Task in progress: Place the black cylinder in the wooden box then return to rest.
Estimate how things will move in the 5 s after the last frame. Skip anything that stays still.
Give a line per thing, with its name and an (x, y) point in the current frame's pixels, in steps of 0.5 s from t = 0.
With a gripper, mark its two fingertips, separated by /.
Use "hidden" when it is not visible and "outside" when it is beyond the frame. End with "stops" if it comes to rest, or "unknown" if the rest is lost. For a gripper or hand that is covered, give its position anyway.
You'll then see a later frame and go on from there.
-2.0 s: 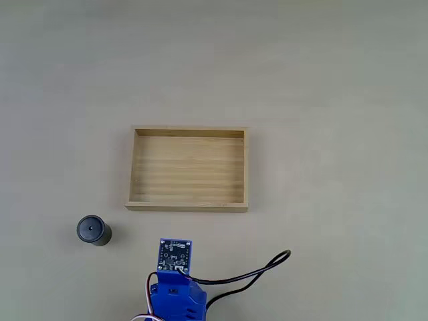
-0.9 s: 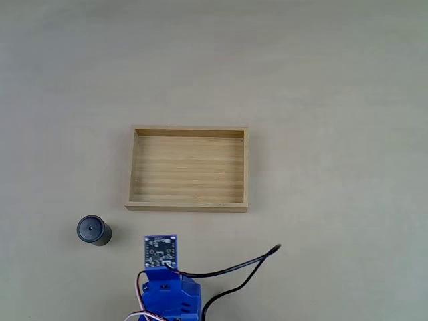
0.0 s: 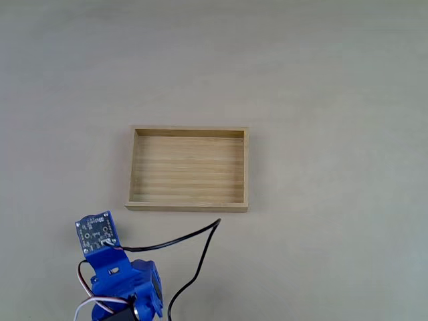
black cylinder: (94, 231) hidden hidden hidden hidden hidden hidden (94, 230) (95, 229) (95, 228) (105, 219)
blue robot gripper: (118, 265)/(136, 261) (108, 251)/(136, 244) (99, 241)/(129, 231) (94, 239)/(124, 227) (91, 239)/(120, 227) (88, 239)/(116, 225) (86, 240)/(113, 225) (86, 239)/(111, 224) (86, 238)/(109, 224) (86, 236)/(108, 223) (95, 225)/(117, 214)

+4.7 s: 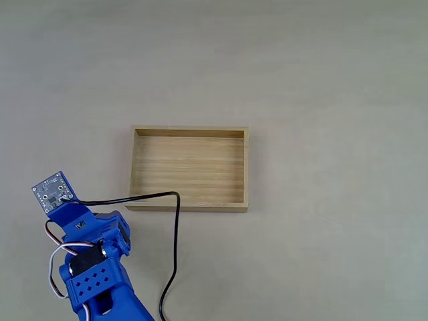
black cylinder: (96, 228) (112, 212) (128, 197) (151, 180) (180, 167) hidden hidden hidden hidden hidden (189, 165)
blue robot gripper: (86, 235)/(108, 223) (101, 218)/(124, 207) (117, 200)/(140, 191) (140, 183)/(164, 176) (168, 169)/(192, 165) (170, 167)/(194, 164) (171, 168)/(194, 165) (176, 167)/(199, 165) (177, 168)/(204, 164) (176, 171)/(205, 167) (175, 174)/(203, 173)

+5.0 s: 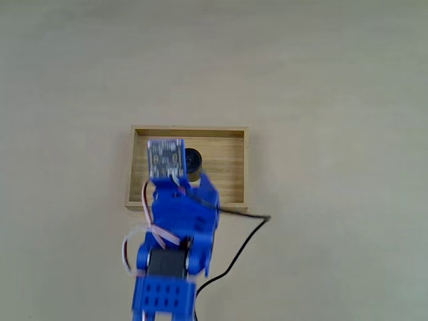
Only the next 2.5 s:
blue robot gripper: (175, 174)/(203, 173) (186, 219)/(198, 219) (186, 252)/(194, 252) (183, 281)/(189, 282) (182, 288)/(188, 289) (181, 289)/(187, 290)

